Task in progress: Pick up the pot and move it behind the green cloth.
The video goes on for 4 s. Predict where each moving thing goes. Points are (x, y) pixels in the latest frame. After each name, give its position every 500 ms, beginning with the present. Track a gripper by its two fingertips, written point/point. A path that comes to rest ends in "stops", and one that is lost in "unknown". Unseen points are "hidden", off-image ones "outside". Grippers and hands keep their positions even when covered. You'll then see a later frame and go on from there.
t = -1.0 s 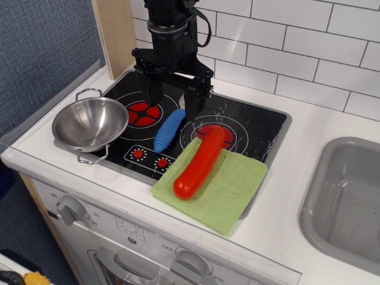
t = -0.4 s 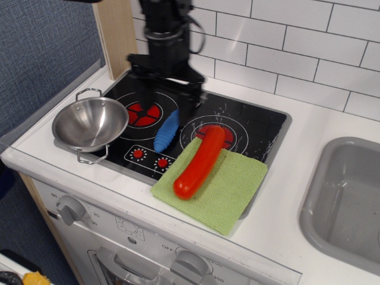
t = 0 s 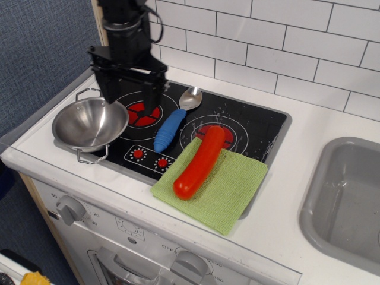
steel pot: (90, 125) (90, 125) (90, 123) (89, 118) (161, 103) (218, 97) (247, 104) (259, 112) (268, 116)
black gripper: (110, 102)/(149, 115) (103, 124)/(138, 136) (109, 127)/(132, 135) (111, 119)/(121, 123) (184, 105)/(192, 108) (242, 103)/(250, 106) (270, 112)/(278, 115) (269, 110)/(292, 118) (258, 100)/(303, 115)

